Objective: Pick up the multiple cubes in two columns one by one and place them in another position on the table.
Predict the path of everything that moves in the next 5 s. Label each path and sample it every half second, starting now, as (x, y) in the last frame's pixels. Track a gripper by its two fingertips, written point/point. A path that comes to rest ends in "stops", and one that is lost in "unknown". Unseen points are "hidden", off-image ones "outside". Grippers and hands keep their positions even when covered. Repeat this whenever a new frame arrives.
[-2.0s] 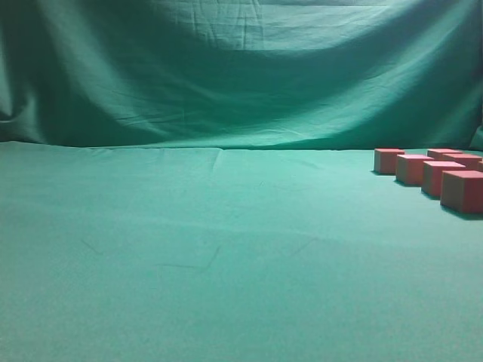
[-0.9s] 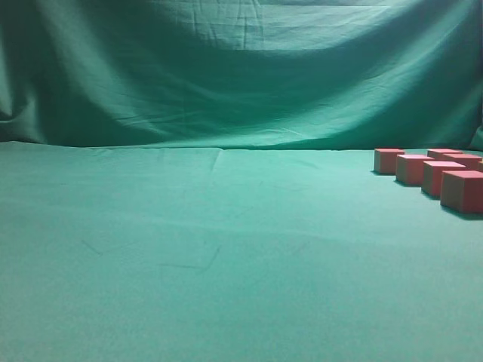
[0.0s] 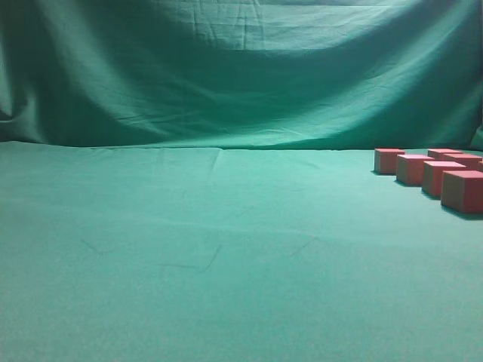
pink cube: hidden hidden hidden hidden hidden hidden hidden (448, 77) (363, 85) (304, 134) (295, 158)
black robot gripper: outside outside outside outside (472, 154)/(481, 147) (472, 181)/(481, 173) (481, 212)/(481, 203) (433, 106)/(463, 101) (346, 95)/(374, 92) (291, 145)/(314, 140) (283, 169)/(305, 164)

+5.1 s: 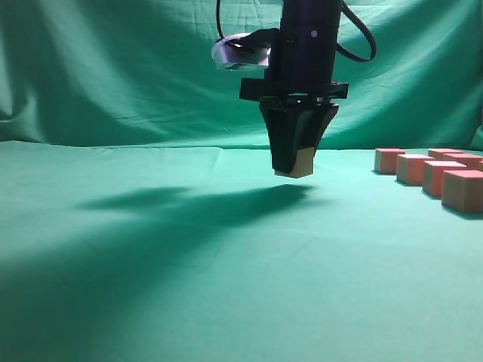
pink cube: (294, 161) (296, 174) stops
pink cube: hidden hidden hidden hidden hidden hidden hidden hidden hidden (310, 32) (243, 100)
black robot gripper: (282, 172)/(305, 167) (284, 184)/(306, 178) (275, 188)/(318, 177) outside outside outside outside outside outside (296, 39)/(320, 35) (234, 114)/(250, 109)

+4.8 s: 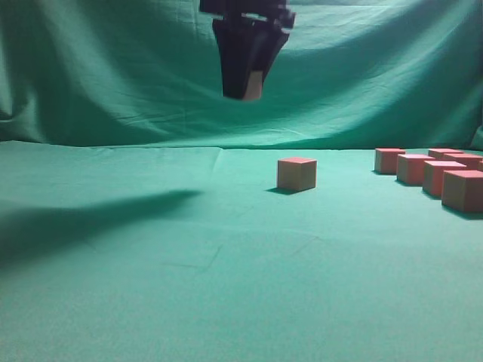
pink cube: (244, 85) (240, 123) (243, 148) (251, 159) (248, 168) stops
black robot gripper: (234, 98)/(253, 94) (234, 137)/(245, 132) (240, 162)/(247, 157) (247, 173)/(255, 167) (244, 183)/(253, 176) (232, 176)/(259, 161) outside outside outside outside (431, 186)/(481, 180)

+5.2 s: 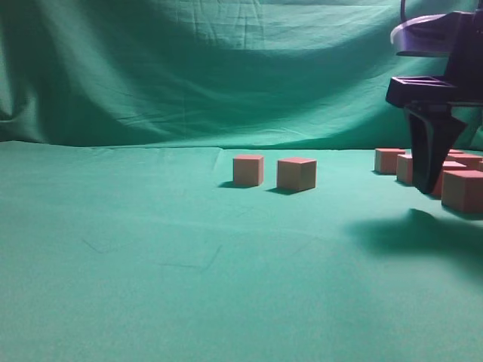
pink cube: (465, 192) (464, 191) (348, 21) (274, 84) (206, 143) (201, 156) (206, 171) stops
black robot gripper: (424, 193)/(481, 186) (444, 195)/(481, 190) (325, 29)/(364, 24) (254, 91)/(290, 87) (188, 149)/(221, 147) (183, 161)/(215, 159) (185, 176)/(221, 173) (162, 165)/(222, 161) (149, 79)/(207, 82) outside outside

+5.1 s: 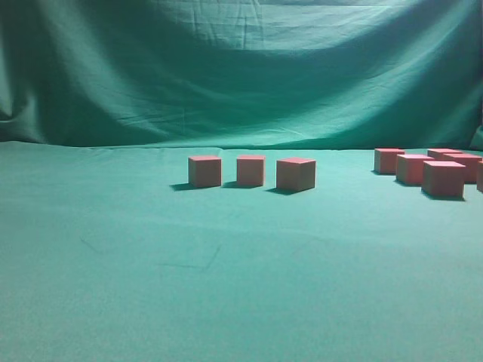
pink cube: hidden hidden hidden hidden (284, 68) (171, 133) (171, 164) (167, 172) (168, 177) stops
black robot gripper: outside outside outside outside (261, 74)/(306, 71) (149, 140)/(191, 144) (151, 171)/(190, 173) (140, 170)/(188, 173) (119, 153)/(194, 159) (106, 142)/(198, 149) outside

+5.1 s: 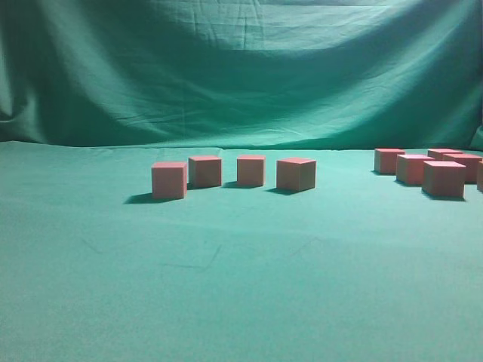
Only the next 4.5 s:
pink cube: (444, 179) (444, 179) (444, 179) (442, 179) (429, 144) (352, 131) (238, 152) (188, 174) (186, 185) (185, 187)
black robot gripper: outside outside (423, 121)/(481, 118) (410, 165)/(472, 162) (405, 150)/(450, 147) (333, 139)/(372, 135) (219, 161)/(258, 155) (169, 185)/(207, 177) (168, 197)/(204, 187) (149, 208)/(214, 194)

